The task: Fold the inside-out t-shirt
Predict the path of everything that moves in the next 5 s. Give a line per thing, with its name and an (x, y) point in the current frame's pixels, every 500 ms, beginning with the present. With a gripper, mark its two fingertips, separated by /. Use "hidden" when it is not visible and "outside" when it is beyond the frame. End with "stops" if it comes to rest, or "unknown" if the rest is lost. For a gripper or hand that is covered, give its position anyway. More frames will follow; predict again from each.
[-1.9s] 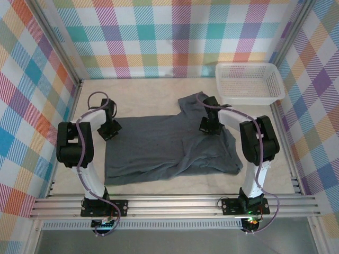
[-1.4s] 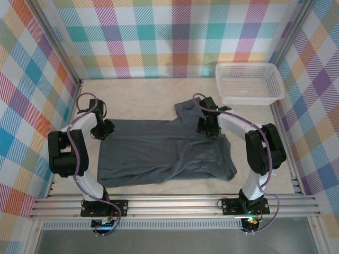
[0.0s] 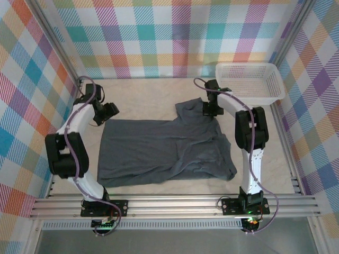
dark grey t-shirt: (167, 148) (168, 148) (168, 147) (168, 148) (168, 152) (167, 156) (168, 157) stops
robot's left gripper: (105, 120)/(115, 113) (103, 122)/(112, 117) (106, 120)/(107, 120) (103, 118)/(103, 118) (100, 133)/(100, 133) (99, 143)/(101, 141) (105, 128)/(118, 122) (116, 133)/(128, 128) (119, 134)/(132, 129) (130, 130)/(143, 126) (136, 134)/(150, 131)
robot's right gripper: (211, 114)/(211, 114) (209, 109)/(209, 109) (210, 109)/(210, 109) (215, 110)/(215, 110) (219, 127)/(219, 127) (221, 141)/(224, 143) (216, 119)/(226, 122) (216, 127)/(216, 127) (221, 146)/(223, 147) (201, 129)/(211, 132) (196, 136)/(196, 136)

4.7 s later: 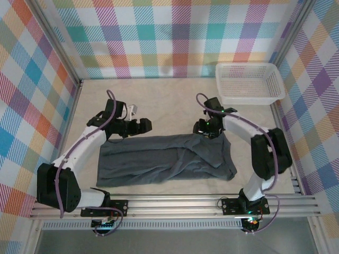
dark grey t-shirt: (167, 159) (167, 159) (167, 159) (166, 155) (160, 137) (153, 134) (147, 132) (147, 132) (147, 132) (147, 132) (147, 129)
robot's left gripper: (137, 131)/(151, 128) (136, 134)/(150, 131) (124, 142)/(124, 141) (125, 142)/(125, 142) (143, 101)/(144, 101) (159, 87)/(159, 86) (138, 85)/(142, 81) (122, 137)/(127, 133) (126, 176)/(135, 168) (126, 173)/(134, 165) (133, 170)/(133, 169)
robot's right gripper: (195, 132)/(203, 135) (193, 157)/(196, 158) (208, 141)/(208, 141) (209, 145)/(209, 145) (193, 147)/(193, 147) (164, 159)/(166, 159) (161, 147)/(170, 148) (170, 156)/(176, 157) (171, 155)/(171, 155) stops

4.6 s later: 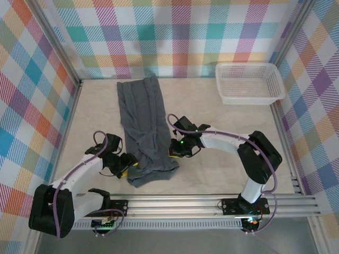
dark grey t-shirt: (147, 132) (147, 128) (148, 123) (146, 113) (148, 111) (148, 111) (150, 119) (158, 151) stops
robot's left gripper: (127, 172)/(136, 164) (133, 171)/(133, 171) (133, 171)/(133, 171) (122, 115)/(122, 115) (117, 104)/(124, 96) (123, 134)/(129, 128) (131, 144)/(131, 144) (130, 174)/(138, 168) (132, 160)/(139, 156) (135, 145)/(135, 145) (131, 130)/(131, 130)
robot's right gripper: (170, 156)/(171, 156) (171, 156)/(171, 156) (176, 163)/(176, 163) (164, 108)/(165, 108) (166, 97)/(175, 99) (172, 125)/(179, 127) (176, 134)/(176, 134) (182, 164)/(189, 166) (171, 149)/(178, 151) (171, 143)/(171, 143) (168, 118)/(168, 118)

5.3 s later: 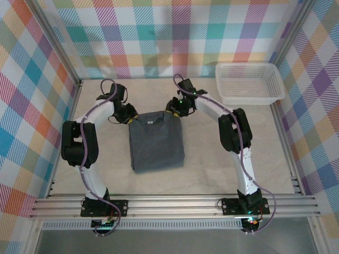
dark grey t-shirt: (156, 142) (157, 141) (157, 141) (157, 141) (158, 141) (158, 141) (158, 142) (155, 107) (154, 117) (153, 133) (150, 131)
robot's left gripper: (131, 120)/(135, 117) (118, 124)/(128, 117) (127, 125)/(136, 119) (133, 120)/(133, 120) (137, 121)/(137, 121) (140, 121)/(140, 121) (140, 122)/(140, 121) (131, 92)/(132, 92) (135, 134)/(135, 133) (130, 140)/(130, 140) (126, 134)/(128, 133)
robot's right gripper: (167, 111)/(173, 113) (173, 111)/(183, 114) (173, 116)/(182, 118) (173, 117)/(182, 119) (176, 120)/(187, 123) (172, 118)/(179, 121) (170, 119)/(171, 119) (166, 95)/(167, 95) (175, 128)/(176, 128) (175, 132)/(176, 132) (169, 124)/(172, 125)

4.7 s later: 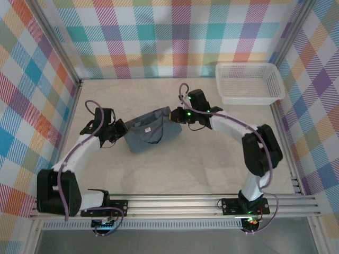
dark grey t-shirt: (152, 130) (149, 132) (147, 135) (105, 125) (99, 123) (97, 113) (98, 103) (99, 97) (100, 93) stops
robot's left gripper: (125, 130)/(125, 130) (121, 128)/(129, 122) (122, 135)/(138, 127) (101, 148)/(116, 135) (97, 138)/(103, 130) (95, 123)/(100, 116) (95, 112)/(101, 104) (96, 100)/(102, 92) (99, 107)/(110, 95) (100, 134)/(120, 129) (106, 132)/(124, 129)
robot's right gripper: (171, 117)/(171, 117) (171, 121)/(180, 123) (171, 137)/(177, 140) (124, 127)/(132, 131) (164, 120)/(173, 125) (169, 121)/(179, 126) (176, 119)/(185, 124) (178, 119)/(187, 125) (200, 112)/(218, 116) (227, 127)/(246, 128) (226, 123)/(244, 124)

